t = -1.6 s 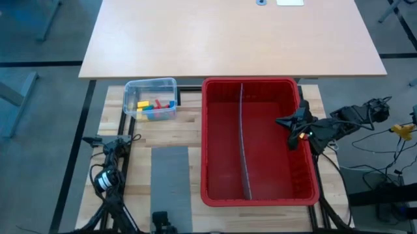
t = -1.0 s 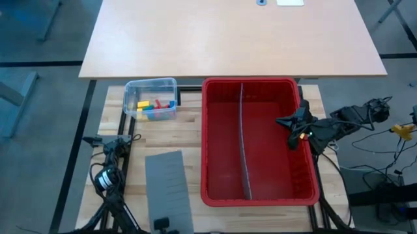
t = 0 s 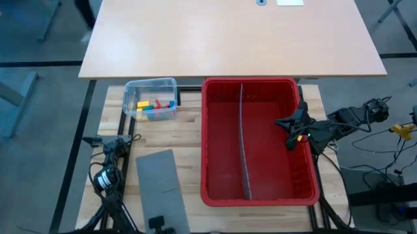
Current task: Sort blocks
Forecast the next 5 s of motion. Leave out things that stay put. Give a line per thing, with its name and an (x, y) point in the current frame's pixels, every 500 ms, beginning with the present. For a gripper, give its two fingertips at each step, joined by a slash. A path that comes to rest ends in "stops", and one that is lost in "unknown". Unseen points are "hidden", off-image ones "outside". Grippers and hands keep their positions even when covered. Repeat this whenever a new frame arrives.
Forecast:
robot's left gripper: outside outside outside outside (160, 232)/outside (163, 232)/outside (159, 224)/outside outside outside outside outside

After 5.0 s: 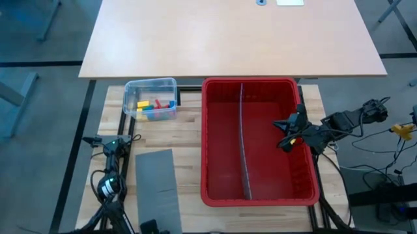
robot's left gripper: outside outside outside outside (168, 229)/outside (171, 230)/outside (170, 227)/outside (164, 221)/outside (162, 221)/outside (162, 221)/outside (165, 233)/outside

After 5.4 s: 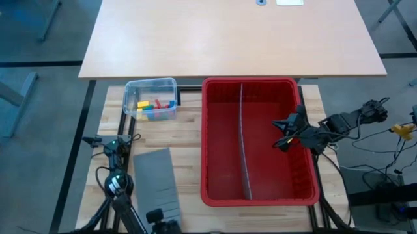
gray slotted divider sheet: (157, 190) (169, 183) (174, 175) (169, 167) (172, 166) (168, 160) (160, 145) (146, 144) (164, 162) stops
robot's left gripper: (165, 227)/(165, 227) (176, 220)/(176, 220) (175, 207)/(175, 207) (169, 196)/(169, 196) (166, 173)/(166, 173) (160, 159)/(160, 159) (147, 133)/(147, 133) (139, 115)/(139, 115) (139, 116)/(139, 116) (145, 124)/(147, 131) (151, 148)/(154, 163)

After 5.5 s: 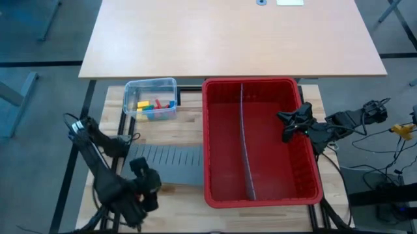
gray slotted divider sheet: (166, 164) (166, 164) (166, 164) (166, 163) (169, 162) (168, 151) (173, 144) (185, 135) (205, 130) (214, 127) (210, 128)
robot's left gripper: (156, 172)/(160, 186) (163, 183)/(165, 197) (162, 175)/(164, 187) (160, 160)/(163, 170) (162, 165)/(162, 165) (155, 159)/(155, 159) (159, 154)/(159, 154) (170, 137)/(170, 137) (193, 129)/(193, 129) (206, 125)/(206, 125) (199, 127)/(199, 127)
robot's right gripper: (276, 114)/(276, 114) (276, 114)/(276, 114) (276, 115)/(276, 115) (276, 115)/(276, 115) (276, 115)/(276, 115) (276, 115)/(276, 115) (275, 116)/(275, 116) (274, 115)/(274, 115) (288, 104)/(288, 104) (295, 101)/(295, 101) (283, 106)/(284, 100)

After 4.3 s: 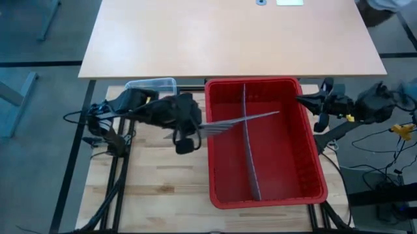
gray slotted divider sheet: (216, 127) (211, 128) (207, 129) (203, 131) (200, 132) (200, 128) (216, 115) (227, 107) (231, 101) stops
robot's left gripper: (204, 126)/(204, 126) (203, 126)/(203, 126) (198, 128)/(198, 128) (195, 131)/(195, 131) (195, 132)/(195, 132) (194, 131)/(194, 131) (193, 118)/(194, 125) (188, 105)/(191, 115) (185, 104)/(188, 110) (172, 101)/(177, 106) (177, 101)/(184, 108)
robot's right gripper: (296, 100)/(296, 100) (284, 107)/(284, 105) (268, 118)/(270, 109) (251, 119)/(251, 110) (233, 124)/(232, 115) (229, 121)/(229, 120) (239, 106)/(239, 106) (259, 95)/(259, 95) (262, 95)/(262, 95) stops

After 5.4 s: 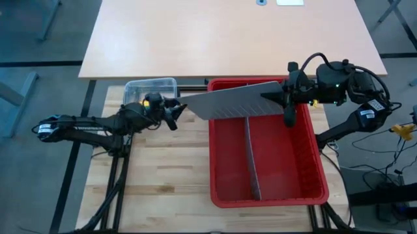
gray slotted divider sheet: (233, 101) (235, 100) (241, 100) (250, 102) (255, 104) (259, 107) (262, 110) (265, 111) stops
robot's left gripper: (183, 98)/(187, 103) (200, 104)/(202, 109) (202, 107)/(202, 107) (210, 102)/(210, 102) (215, 105)/(215, 105) (220, 108)/(220, 108) (226, 111)/(226, 111) (229, 112)/(229, 112) (233, 112)/(233, 112) (233, 110)/(233, 110) (233, 106)/(233, 106)
robot's right gripper: (264, 95)/(264, 95) (264, 95)/(264, 95) (275, 95)/(275, 95) (295, 92)/(295, 92) (290, 106)/(290, 106) (288, 113)/(288, 113) (293, 107)/(293, 107) (297, 105)/(297, 105) (302, 106)/(302, 106) (299, 107)/(299, 107) (298, 107)/(298, 107)

